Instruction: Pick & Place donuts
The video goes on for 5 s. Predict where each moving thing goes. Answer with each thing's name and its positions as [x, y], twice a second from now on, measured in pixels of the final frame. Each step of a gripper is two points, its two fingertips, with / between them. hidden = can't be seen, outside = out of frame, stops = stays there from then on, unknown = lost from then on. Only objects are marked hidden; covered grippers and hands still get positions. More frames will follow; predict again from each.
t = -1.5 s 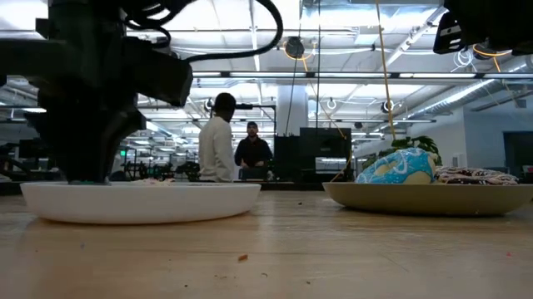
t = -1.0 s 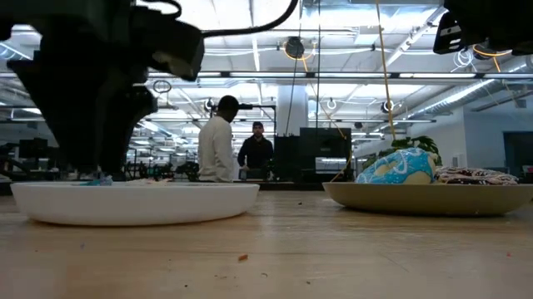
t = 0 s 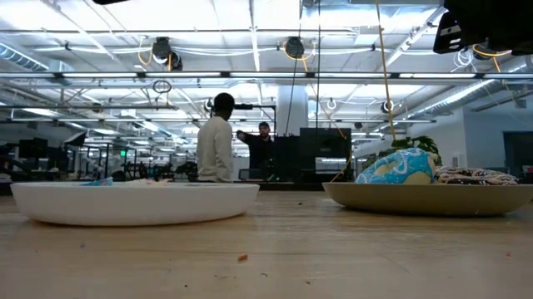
robot's left gripper: outside [106, 27]/[105, 26] [13, 10]/[11, 8] [31, 50]/outside [54, 163]/outside [22, 178]/outside [14, 196]/outside outside outside outside outside

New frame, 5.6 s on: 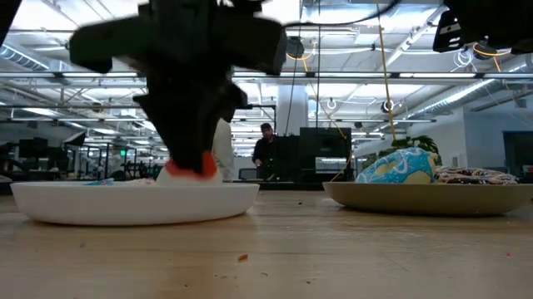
red-orange frosted donut: [189, 176] [183, 181] [176, 186] [170, 191] stops
robot's left gripper: [196, 175]/[193, 176] [187, 181]/[178, 181] [192, 165]/[167, 164] [133, 37]/[127, 31] outside [124, 10]/[124, 10] [133, 58]/[133, 58] [134, 89]/[134, 89] [136, 93]/[136, 93] stops
robot's right gripper: [447, 8]/[447, 8] [448, 7]/[448, 7] [448, 6]/[448, 6] [448, 8]/[448, 8] [447, 8]/[447, 8] [425, 22]/[425, 22] [409, 59]/[409, 59] [398, 80]/[398, 80] [384, 108]/[384, 108] [379, 101]/[379, 101] [391, 72]/[391, 72]

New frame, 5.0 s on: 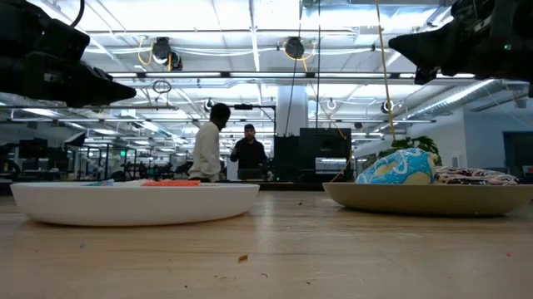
robot's right gripper: [391, 72]/[391, 72] [402, 68]/[402, 68] [400, 96]/[400, 96] [400, 91]/[400, 91] stops

